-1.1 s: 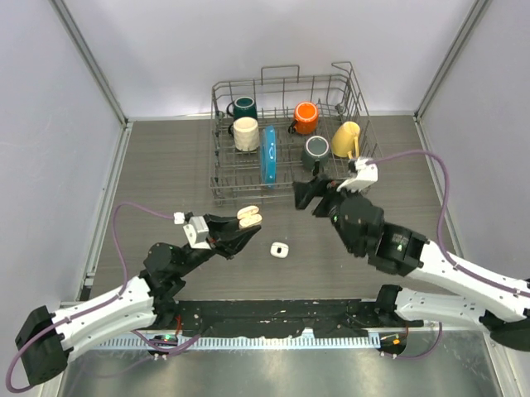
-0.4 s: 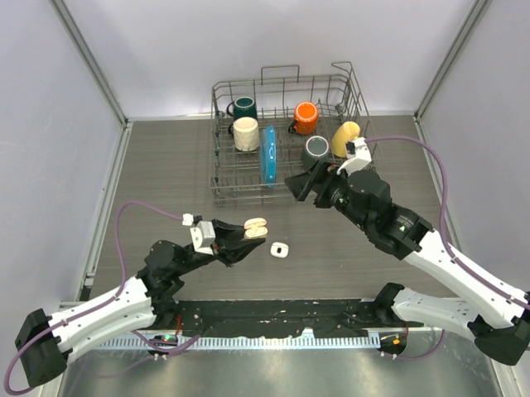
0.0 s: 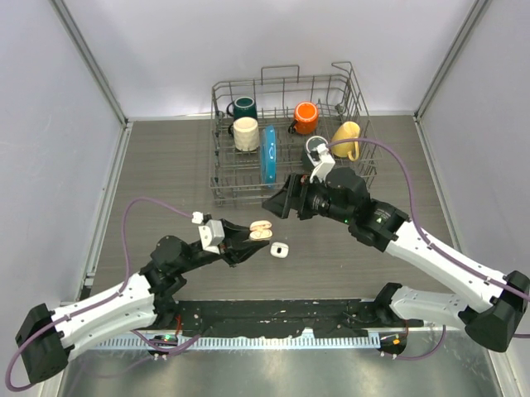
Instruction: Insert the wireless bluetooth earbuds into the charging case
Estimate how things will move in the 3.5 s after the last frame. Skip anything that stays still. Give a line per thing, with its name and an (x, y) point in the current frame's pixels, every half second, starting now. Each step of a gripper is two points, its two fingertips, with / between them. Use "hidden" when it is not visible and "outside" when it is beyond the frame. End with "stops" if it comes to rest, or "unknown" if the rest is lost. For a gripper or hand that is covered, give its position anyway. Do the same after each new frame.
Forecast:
cream earbud charging case: (261, 231) (266, 237) (256, 244) (250, 251) (257, 254) stops
robot's left gripper: (266, 232)/(269, 240) (270, 235)/(273, 243) (260, 232)/(265, 235) (251, 257)/(256, 257) (264, 259)/(268, 258) (255, 256)/(268, 254) (222, 241)/(246, 237) (211, 228)/(240, 226)
robot's right gripper: (265, 204)/(285, 202) (271, 229)/(287, 222) (285, 221)/(308, 220) (286, 222)/(310, 222) (287, 221)/(312, 221) (290, 222)/(315, 223) (309, 213)/(336, 218) (358, 204)/(380, 221)

